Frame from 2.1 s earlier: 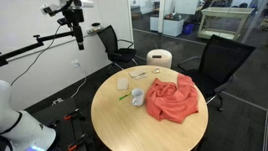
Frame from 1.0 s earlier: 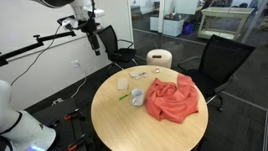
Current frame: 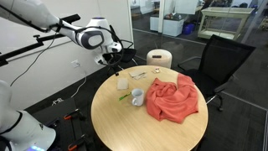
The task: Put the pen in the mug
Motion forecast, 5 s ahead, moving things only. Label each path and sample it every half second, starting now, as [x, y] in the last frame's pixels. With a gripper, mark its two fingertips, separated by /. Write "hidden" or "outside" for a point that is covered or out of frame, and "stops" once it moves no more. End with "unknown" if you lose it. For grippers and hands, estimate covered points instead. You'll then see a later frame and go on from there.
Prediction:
gripper: [118, 75]/[112, 70] [119, 81]/[114, 76] [119, 84]/[114, 78] [120, 86]/[115, 80] [126, 91]/[121, 85] [129, 92]/[124, 87] [130, 94]/[125, 88] [131, 94]/[126, 89] [131, 95]/[127, 91] [130, 94]/[129, 93] [130, 91]/[130, 90]

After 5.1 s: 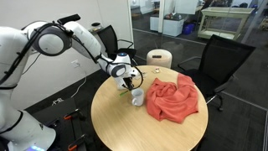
green pen: [126, 92] [125, 84] [123, 76] [122, 70] [121, 70] [123, 70] [128, 71] [133, 73] [135, 73] [137, 73] [140, 73]
gripper: [131, 90]/[130, 89] [131, 81]/[130, 81] [129, 73]/[128, 72] [128, 67]/[127, 66] [128, 67]/[127, 66] [129, 68]/[129, 67] [135, 69]/[135, 68] [139, 69]/[138, 69] [141, 70]/[141, 69] [141, 69]/[142, 68] [143, 69]/[144, 68]

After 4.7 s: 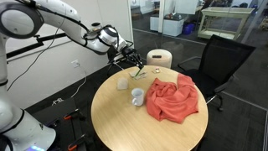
green pen: [138, 73] [141, 74] [140, 77] [139, 81] [136, 84] [133, 86] [134, 85] [135, 84] [135, 85] [137, 88] [138, 91]
gripper: [142, 68]/[143, 68] [143, 70]/[144, 69] [141, 74]/[142, 73] [140, 78]/[141, 77] [137, 82]/[138, 81] [133, 85]/[134, 85] [133, 83]/[134, 83] [135, 80]/[136, 80] [136, 83]/[138, 83] [137, 86]/[138, 85] [136, 88]/[139, 86]

